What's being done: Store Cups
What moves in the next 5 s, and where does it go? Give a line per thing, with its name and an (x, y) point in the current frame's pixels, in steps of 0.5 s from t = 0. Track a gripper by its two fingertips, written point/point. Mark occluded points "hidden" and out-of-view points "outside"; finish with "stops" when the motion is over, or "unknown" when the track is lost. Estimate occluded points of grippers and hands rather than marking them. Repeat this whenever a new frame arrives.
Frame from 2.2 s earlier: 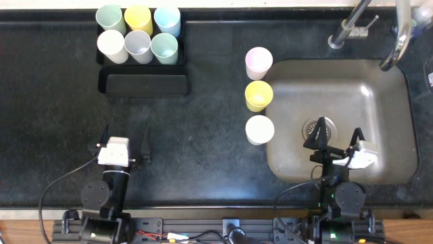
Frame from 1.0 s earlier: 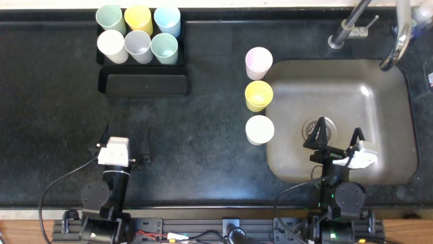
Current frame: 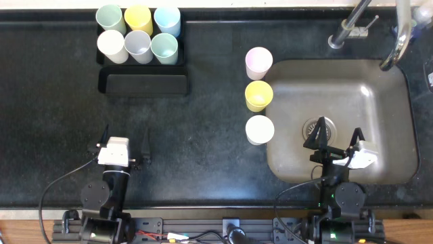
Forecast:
pink cup: (259, 63) (259, 63) (259, 63) (259, 63) (259, 63) (259, 63) (259, 63) (259, 63) (253, 61) (180, 31) (125, 46)
robot's left gripper: (107, 123)/(144, 127) (114, 122)/(151, 129) (122, 68)/(157, 75) (186, 22)/(223, 20) (229, 38)/(264, 38) (221, 53)/(253, 50) (222, 56)/(253, 52) (223, 59)/(253, 54) (239, 56)/(239, 56) (203, 37)/(203, 37) (85, 52)/(86, 52)

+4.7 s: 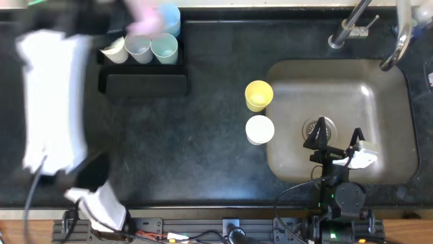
pink cup: (143, 16) (113, 66) (107, 66) (109, 71) (111, 74) stops
robot's left gripper: (127, 24)/(127, 24) (96, 70)/(97, 70) (91, 72)/(91, 72) (96, 77)/(96, 77) (92, 80)/(92, 80) (96, 81)/(96, 80) (96, 81)/(96, 81) (94, 87)/(103, 74) (84, 85)/(104, 55) (204, 87)/(236, 80) (219, 98)/(251, 94)

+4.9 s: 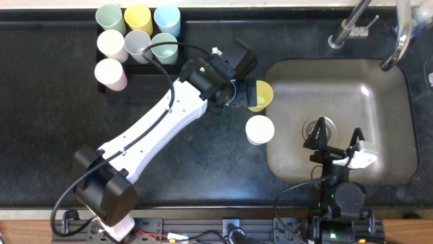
yellow cup: (258, 96) (258, 96) (256, 93) (252, 90) (214, 81) (169, 71) (141, 68) (139, 73) stops
robot's left gripper: (218, 96)/(250, 93) (223, 102)/(253, 99) (226, 101)/(256, 97) (240, 95)/(241, 95) (170, 63)/(170, 63) (128, 68)/(128, 68) (130, 75)/(131, 74) (128, 79)/(129, 79) (129, 79)/(130, 78) (131, 82)/(131, 82) (125, 91)/(138, 75)

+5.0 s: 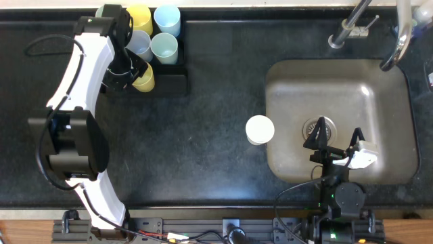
robot's left gripper: (125, 91)/(138, 75) (111, 85)/(131, 56) (81, 118)/(115, 96) (85, 107)/(125, 109) (104, 123)/(140, 125) stops
robot's right gripper: (324, 119)/(359, 130) (324, 119)/(359, 130) (324, 119)/(359, 130) (324, 119)/(359, 130) (324, 119)/(359, 130) (324, 119)/(359, 130) (324, 119)/(359, 130) (324, 119)/(359, 130) (323, 120)/(357, 130) (309, 109)/(350, 111) (279, 130)/(313, 111)

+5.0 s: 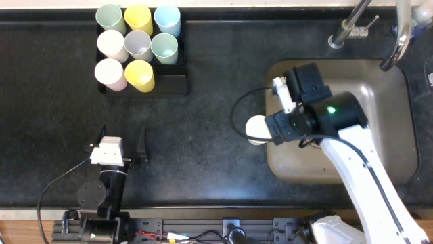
white cup: (260, 130) (260, 130) (260, 130) (260, 130) (260, 122) (229, 104) (195, 87) (180, 78) (174, 71) stops
robot's right gripper: (279, 130)/(313, 111) (260, 139)/(286, 120) (270, 133)/(297, 116) (266, 130)/(292, 113) (273, 124)/(283, 117) (251, 97)/(251, 97) (201, 71)/(201, 71) (195, 68)/(195, 68) (186, 60)/(186, 60) (188, 66)/(188, 66) (187, 65)/(187, 65)

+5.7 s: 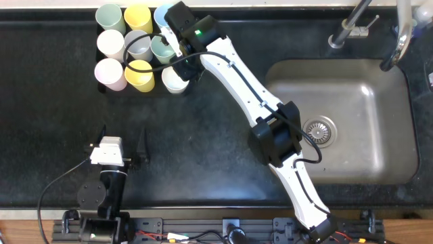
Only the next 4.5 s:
robot's right gripper: (187, 72)/(191, 68) (182, 80)/(206, 59) (238, 33)/(279, 21) (311, 95)/(351, 104) (313, 124)/(349, 134) (326, 117)/(358, 129) (325, 119)/(357, 130) (325, 119)/(358, 130) (309, 122)/(347, 124) (308, 122)/(347, 124)

